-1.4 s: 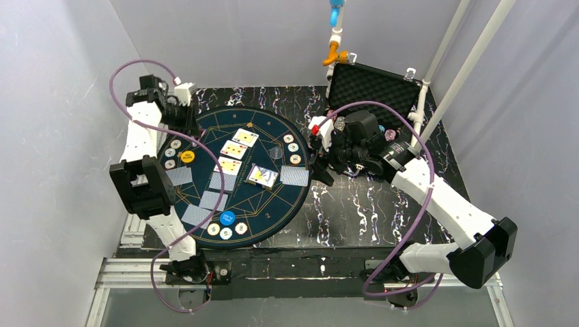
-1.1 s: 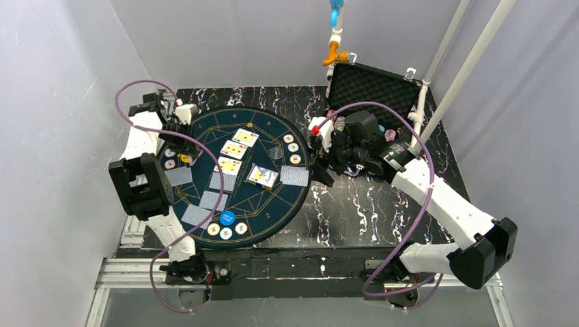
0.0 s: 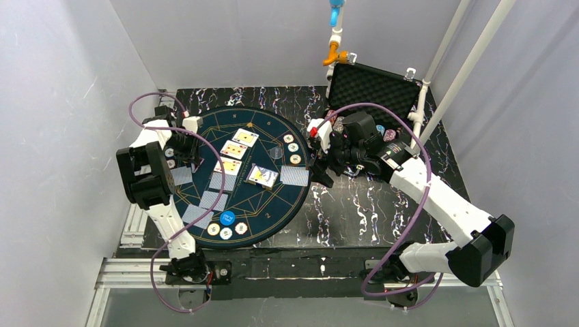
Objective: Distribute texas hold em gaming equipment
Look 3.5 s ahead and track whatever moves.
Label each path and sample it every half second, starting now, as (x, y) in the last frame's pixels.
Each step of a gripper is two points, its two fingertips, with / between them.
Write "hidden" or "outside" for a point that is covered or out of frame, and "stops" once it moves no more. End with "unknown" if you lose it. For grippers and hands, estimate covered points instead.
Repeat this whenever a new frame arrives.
left gripper: (193, 172)/(203, 167) (193, 172)/(203, 167) (193, 172)/(203, 168) (193, 173)/(203, 168) (194, 173)/(204, 168) (196, 179)/(209, 174) (198, 185)/(214, 180) (200, 190)/(218, 183)
right gripper: (331, 186)/(314, 177) (331, 186)/(314, 177) (331, 186)/(314, 177) (331, 186)/(314, 177) (331, 186)/(314, 177) (338, 187)/(322, 177) (344, 187)/(329, 176) (348, 188)/(334, 176)

